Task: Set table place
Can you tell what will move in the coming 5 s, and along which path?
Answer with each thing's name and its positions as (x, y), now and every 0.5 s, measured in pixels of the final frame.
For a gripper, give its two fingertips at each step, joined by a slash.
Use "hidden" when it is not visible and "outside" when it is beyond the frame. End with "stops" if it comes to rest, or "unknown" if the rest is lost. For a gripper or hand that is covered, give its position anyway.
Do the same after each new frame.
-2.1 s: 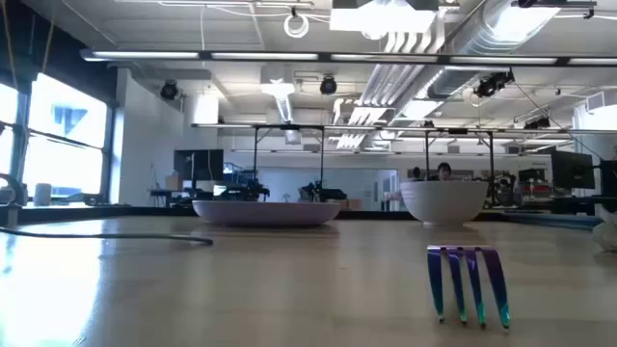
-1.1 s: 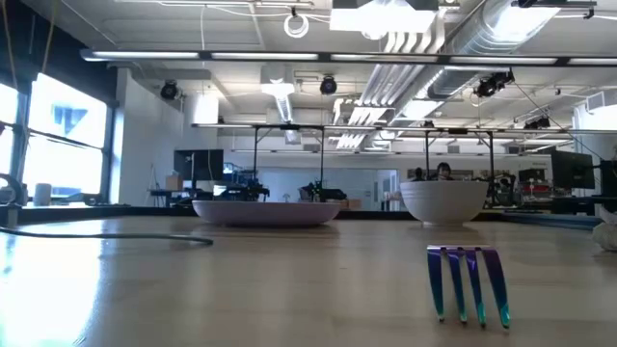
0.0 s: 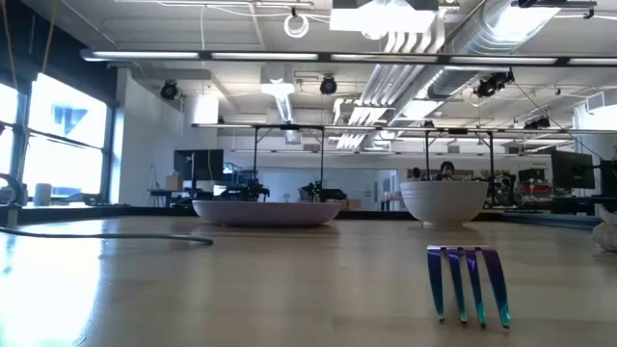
white bowl: (444, 202) (444, 202) (444, 202) (444, 202) (444, 202) (444, 202) (444, 202) (444, 202) (444, 202) (441, 201) (373, 109)
robot's right gripper: outside outside outside outside (448, 9)/(448, 9) (443, 69)/(444, 70) (456, 134)/(468, 134) (461, 178)/(474, 178) (471, 195)/(480, 195) (464, 188)/(464, 188) (396, 104)/(396, 104)

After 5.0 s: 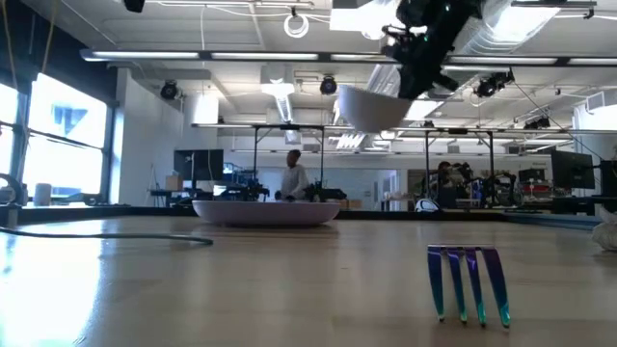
white bowl: (373, 109) (323, 77) (274, 144) (267, 171) (261, 193) (261, 193) (261, 193) (267, 193) (294, 194) (305, 195) (305, 195)
lavender plate: (266, 213) (266, 213) (266, 213) (266, 213) (265, 213) (265, 213) (265, 213) (271, 213) (297, 213) (310, 214) (310, 214)
robot's right gripper: (396, 104)/(396, 104) (345, 79)/(345, 79) (300, 142)/(300, 142) (293, 186)/(293, 186) (288, 183)/(293, 184) (322, 148)/(325, 148) (319, 199)/(319, 199) (332, 209)/(332, 209) (359, 213)/(359, 213) (366, 194)/(366, 194) (375, 86)/(375, 86)

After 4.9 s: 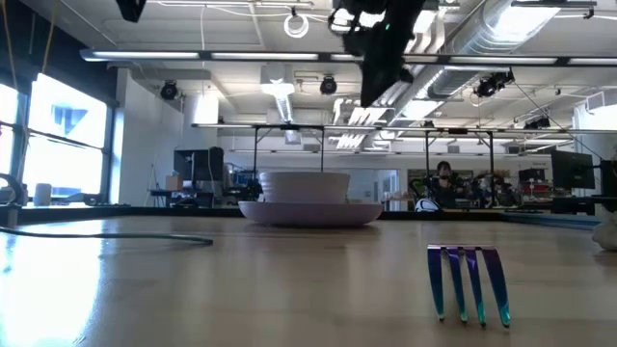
iridescent fork: (468, 276) (468, 276) (468, 276) (468, 276) (468, 276) (442, 240) (417, 203) hidden hidden hidden hidden
robot's right gripper: (364, 105)/(364, 105) (412, 60)/(412, 60) (406, 98)/(406, 98) (451, 120)/(445, 121) (483, 220)/(450, 220) (476, 275)/(441, 271) (434, 278)/(429, 277) (339, 34)/(339, 34) outside outside outside

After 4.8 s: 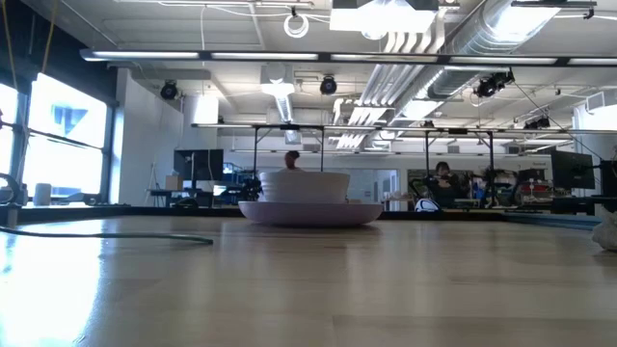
iridescent fork: hidden hidden hidden hidden hidden hidden (234, 38) (204, 134) (201, 153) (201, 171) (205, 188)
robot's left gripper: outside outside outside outside outside outside (239, 56)/(239, 56) (202, 154)/(202, 154) (192, 185)/(192, 185) (192, 188)/(192, 188) (205, 201)/(205, 201)

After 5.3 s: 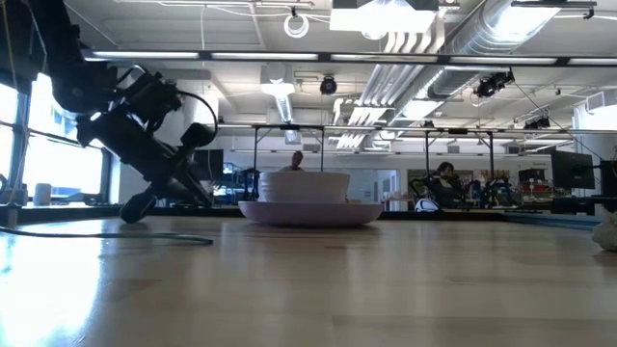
iridescent fork: (208, 200) (209, 209) (209, 217) (210, 219) (210, 221) (210, 222) (210, 222) (210, 222) (212, 221) stops
robot's left gripper: (213, 212)/(213, 212) (207, 225)/(207, 225) (207, 231)/(207, 231) (206, 231)/(210, 229) (206, 232)/(214, 226) (188, 203)/(189, 203) (183, 193)/(183, 193) (194, 199)/(194, 199) (184, 205)/(184, 205) (200, 214)/(200, 214) (214, 210)/(214, 210)

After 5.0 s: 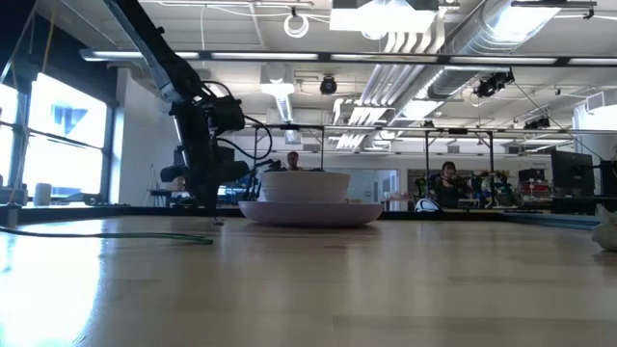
robot's left gripper: (214, 210)/(214, 210) (228, 203)/(228, 203) (226, 208)/(226, 208) (222, 211)/(222, 211) (217, 218)/(217, 218) (219, 200)/(219, 200) (211, 195)/(211, 195) (227, 170)/(227, 170) (229, 185)/(229, 185) (230, 202)/(230, 202) (246, 204)/(246, 204)

